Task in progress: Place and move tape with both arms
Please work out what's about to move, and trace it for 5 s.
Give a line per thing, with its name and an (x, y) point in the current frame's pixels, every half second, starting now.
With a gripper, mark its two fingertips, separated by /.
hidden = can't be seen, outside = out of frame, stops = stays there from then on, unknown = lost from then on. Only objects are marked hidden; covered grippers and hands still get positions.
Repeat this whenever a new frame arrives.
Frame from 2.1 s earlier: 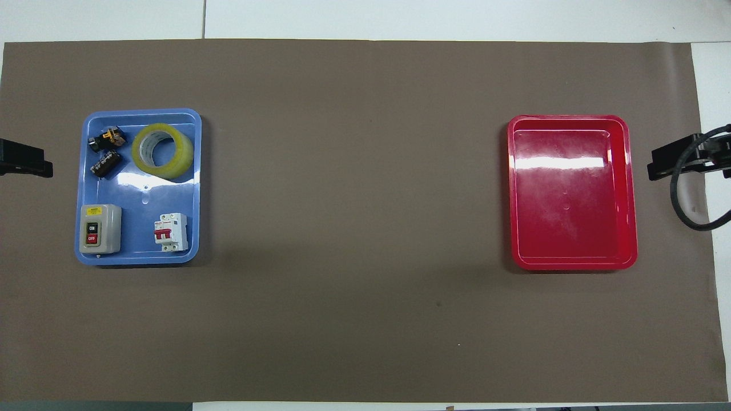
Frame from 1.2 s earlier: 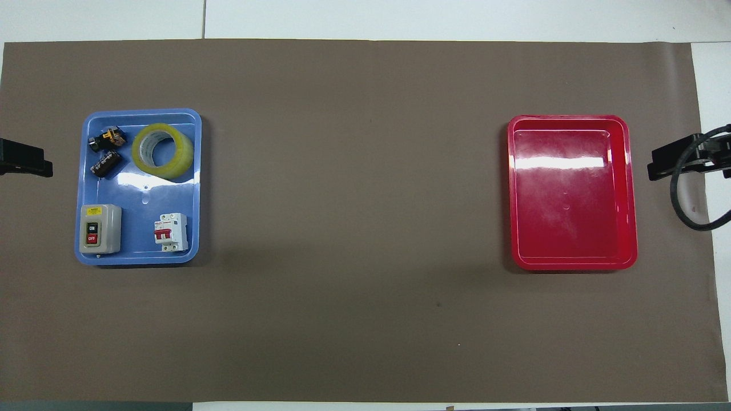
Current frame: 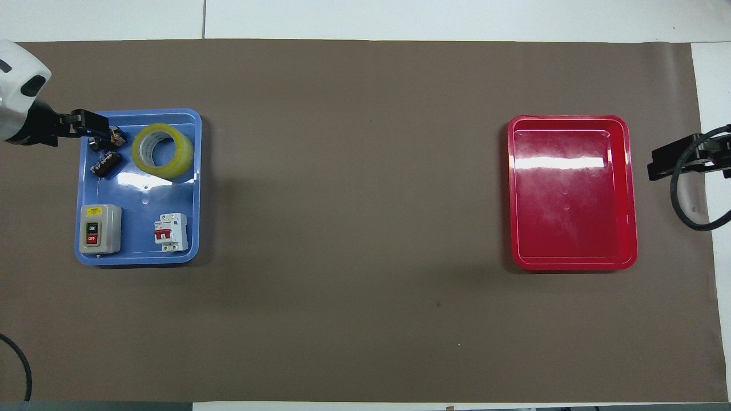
yellow tape roll: (162, 151) (162, 151) (162, 151) (154, 142) (233, 146) (324, 173) (369, 200) stops
robot's left gripper: (104, 132)/(54, 138) (140, 133)/(97, 138) (148, 148)/(127, 150) (131, 146)/(121, 147) (205, 141)/(195, 142) (321, 177)/(312, 179) (351, 198)/(342, 200) (356, 197)/(337, 200) (295, 148)/(248, 156) (187, 141)/(135, 149) (78, 152)/(17, 160)
robot's right gripper: (726, 169)/(655, 171) (726, 169)/(655, 171) (726, 169)/(655, 171) (726, 169)/(655, 171) (726, 169)/(655, 171) (726, 169)/(655, 171) (726, 169)/(655, 171) (726, 169)/(655, 171) (726, 169)/(655, 171) (678, 162)/(612, 169) (523, 159)/(468, 169)

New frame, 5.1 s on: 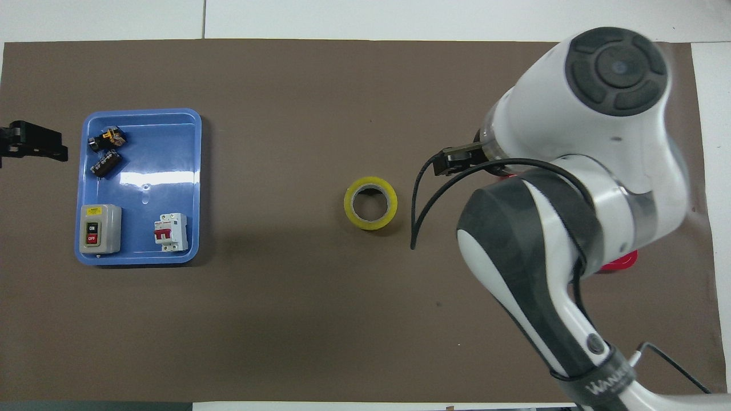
yellow tape roll: (370, 203) (370, 203) (370, 203) (370, 204) (376, 199) (433, 161) (544, 145) (571, 174) (575, 190) (576, 196) (572, 198)
robot's left gripper: (56, 153)/outside (20, 154)/outside (32, 159)/outside stops
robot's right gripper: (501, 160)/(447, 169) (420, 188)/(376, 195) (408, 194)/(369, 204) (406, 197)/(372, 206) (397, 199)/(388, 202) (461, 157)/(450, 159) (573, 141)/(563, 143) (597, 171)/(587, 173) (597, 185)/(588, 187) (599, 191)/(589, 193) (602, 190)/(582, 194)

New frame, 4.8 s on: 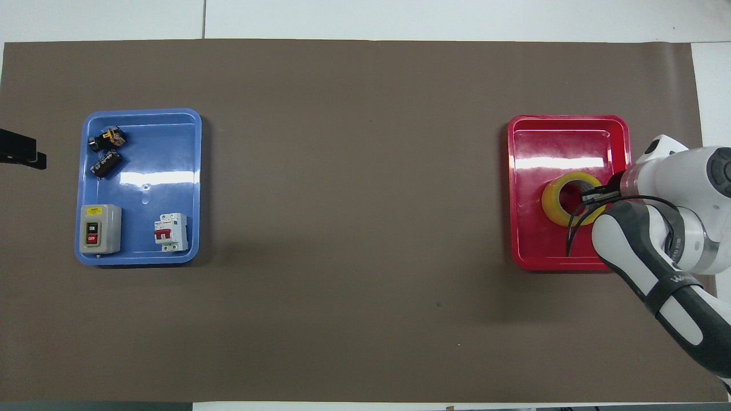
robot's right gripper: (596, 194)/(586, 196) (630, 163)/(588, 171) (647, 140)/(594, 140) (706, 155)/(638, 152) (721, 175)/(650, 172) outside/(658, 181) stops

